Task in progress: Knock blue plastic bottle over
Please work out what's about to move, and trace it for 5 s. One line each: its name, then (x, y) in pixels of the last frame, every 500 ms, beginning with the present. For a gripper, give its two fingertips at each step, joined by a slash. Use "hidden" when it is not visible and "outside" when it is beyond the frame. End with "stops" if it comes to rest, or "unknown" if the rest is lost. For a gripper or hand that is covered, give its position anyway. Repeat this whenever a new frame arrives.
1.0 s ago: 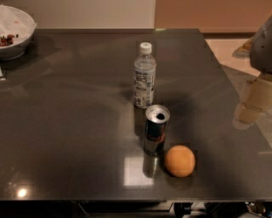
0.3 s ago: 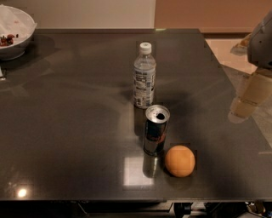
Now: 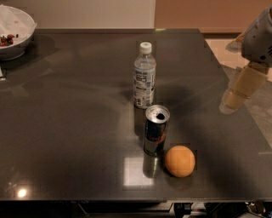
clear plastic bottle with white cap: (144, 78) (144, 78) (144, 78) (144, 78) (144, 78) (144, 79) (143, 80) (147, 77) (159, 72) (166, 73) (165, 75)
robot gripper with beige fingers: (225, 109)/(228, 47) (205, 97)/(213, 42) (182, 88)/(194, 39) (166, 87)/(178, 41) (152, 90)/(162, 46) (144, 90)/(151, 54) (137, 85)/(142, 69) (142, 81)/(146, 65) (153, 75)/(155, 60) (159, 78)/(160, 63) (159, 81)/(159, 65)

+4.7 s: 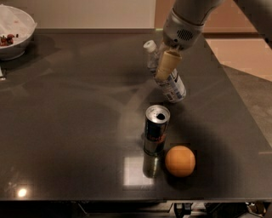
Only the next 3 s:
clear plastic bottle with white cap: (166, 74) (165, 76) (162, 79) (159, 82) (153, 80) (152, 65) (165, 32)
robot gripper with beige fingers: (159, 79)/(160, 64) (158, 81)/(159, 66) (157, 86)/(157, 69) (154, 89)/(154, 73) (154, 96)/(149, 66) (155, 104)/(144, 60) (156, 108)/(144, 66)

